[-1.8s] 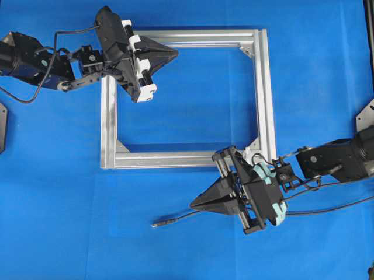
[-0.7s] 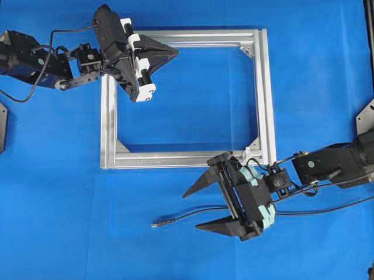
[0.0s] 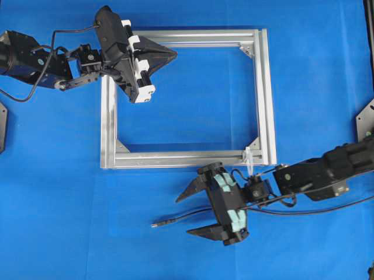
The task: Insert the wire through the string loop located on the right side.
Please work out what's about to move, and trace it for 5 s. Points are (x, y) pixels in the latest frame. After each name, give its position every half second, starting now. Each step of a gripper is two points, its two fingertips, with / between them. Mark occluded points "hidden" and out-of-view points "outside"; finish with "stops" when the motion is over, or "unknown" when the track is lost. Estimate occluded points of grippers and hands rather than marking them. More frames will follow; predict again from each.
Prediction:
black wire with plug: (263, 212) (263, 212) (262, 211) (262, 211) (262, 210) (262, 209) (262, 209) (262, 209) (266, 207) (282, 195) (305, 180)
robot's left gripper: (173, 55)/(174, 58) (171, 58)/(172, 60) (170, 59)/(171, 61) (169, 59)/(170, 62) stops
robot's right gripper: (182, 235)/(173, 201) (179, 230)/(172, 201) (176, 216)/(175, 215) (176, 216)/(175, 215) (178, 217)/(177, 215) (178, 217)/(177, 215) (178, 217)/(178, 215) (178, 217)/(178, 215) (178, 217)/(178, 215) (218, 207)/(218, 206) (269, 190)/(268, 188)

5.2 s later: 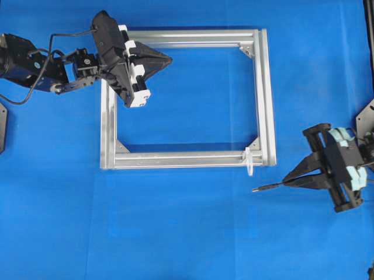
black wire with plug: (313, 174) (315, 172) (316, 150) (316, 150) (316, 150) (316, 150) (316, 150) (316, 150) (314, 152) (304, 159) (300, 160)
robot's right gripper: (282, 186)/(281, 184) (286, 183)/(286, 181) (283, 159)/(282, 158) (282, 159)/(282, 157) (282, 158)/(282, 157) (282, 158)/(282, 157) (282, 158)/(282, 157) (282, 158)/(282, 157) (282, 158)/(282, 157) (259, 162)/(259, 161) (251, 163)/(251, 161)

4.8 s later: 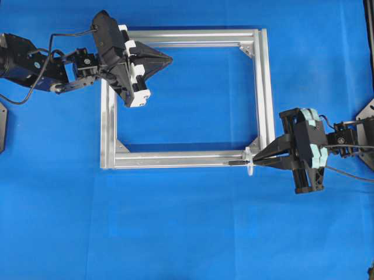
robot's left gripper: (168, 61)/(169, 63) (172, 75)/(173, 78) (169, 137)/(169, 140) (170, 161)/(170, 164) (217, 169)/(217, 172) (231, 162)/(231, 165) (234, 146)/(235, 184) (232, 150)/(233, 187) (232, 151)/(233, 187) (232, 156)/(233, 183) (235, 164)/(235, 170)

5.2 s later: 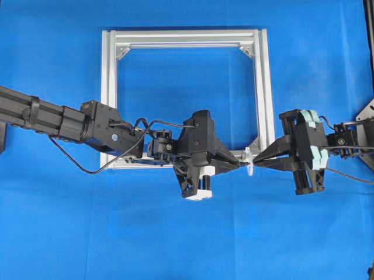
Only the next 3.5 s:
black wire with plug: (300, 161) (295, 164) (274, 171) (247, 171) (228, 167) (223, 167) (224, 164) (225, 163)
robot's left gripper: (235, 164)/(235, 170) (232, 165)/(232, 171) (189, 162)/(189, 168) (127, 153)/(127, 159) (84, 148)/(83, 154) (76, 156)/(75, 162) (80, 146)/(74, 179) (84, 141)/(76, 177)
robot's right gripper: (252, 164)/(251, 162) (254, 183)/(249, 143) stops

